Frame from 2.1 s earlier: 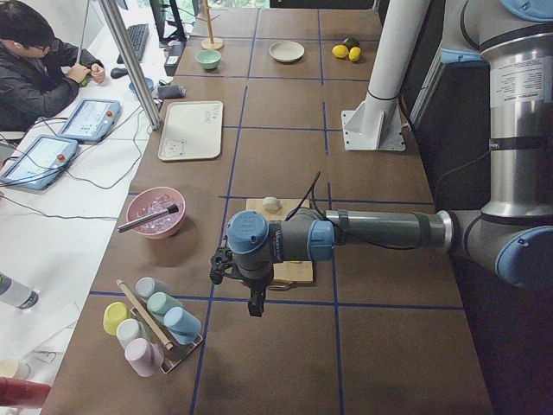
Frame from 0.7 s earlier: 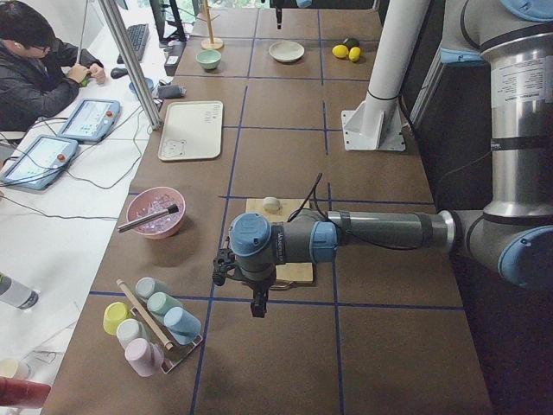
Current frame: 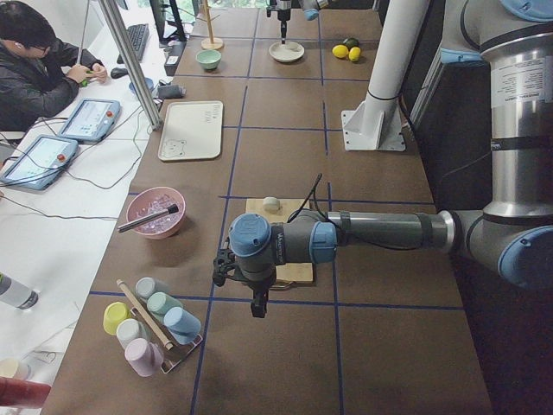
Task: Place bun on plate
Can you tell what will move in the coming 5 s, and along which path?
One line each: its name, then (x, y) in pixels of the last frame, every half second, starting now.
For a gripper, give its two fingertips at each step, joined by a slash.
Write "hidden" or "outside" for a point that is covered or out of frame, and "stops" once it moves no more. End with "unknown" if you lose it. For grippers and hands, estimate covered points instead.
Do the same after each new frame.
cream round plate: (286, 51) (284, 52) (282, 54) (276, 63) (265, 81) (267, 109) (270, 122) (272, 127) stops
robot's left gripper: (263, 311)/(268, 279) (263, 311)/(268, 279) (263, 311)/(268, 279) (263, 311)/(268, 279) (263, 311)/(268, 279) (263, 311)/(268, 279) (264, 311)/(269, 279) (264, 311)/(269, 279) (260, 302)/(267, 271) (251, 291)/(260, 261) (242, 284)/(252, 256)
robot's right gripper: (285, 44)/(285, 40) (285, 45)/(285, 44) (284, 44)/(284, 44) (277, 47)/(277, 47) (268, 72)/(268, 72) (272, 103)/(273, 103) (280, 114)/(280, 114) (273, 110)/(277, 106) (256, 86)/(261, 77) (257, 46)/(256, 36) (273, 14)/(270, 5)

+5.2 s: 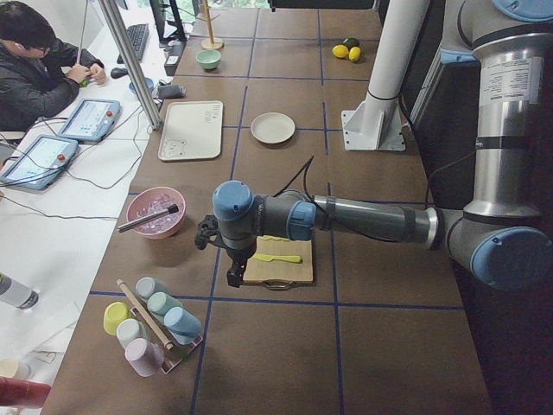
small white bun: hidden hidden (271, 204) (271, 204) (271, 204) (269, 197) (267, 190) (270, 174) (276, 150) (283, 127) hidden
robot's left gripper: (227, 271)/(240, 244) (221, 243)/(236, 219) (242, 222)/(250, 200) (261, 211)/(265, 192) (267, 214)/(271, 196) (272, 213)/(276, 196) (273, 203)/(274, 199) (268, 174)/(268, 171) (276, 136)/(275, 132) (284, 126)/(282, 121) (286, 128)/(282, 115)

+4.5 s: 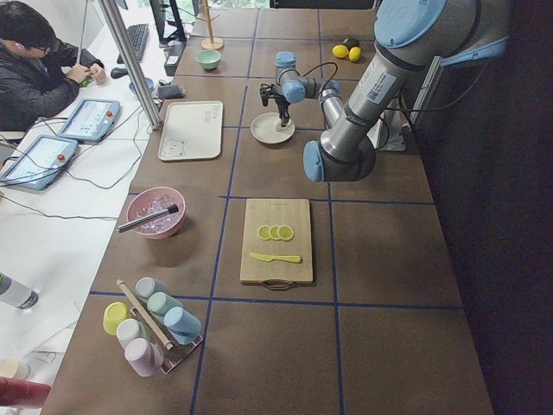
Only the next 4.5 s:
robot's left gripper: (284, 126)/(282, 121) (286, 128)/(282, 115) (282, 137)/(282, 123) (263, 179)/(271, 162) (249, 238)/(260, 214) (254, 286)/(260, 256) (259, 308)/(262, 277) (261, 316)/(263, 284) (265, 321)/(267, 289) (266, 321)/(267, 290)

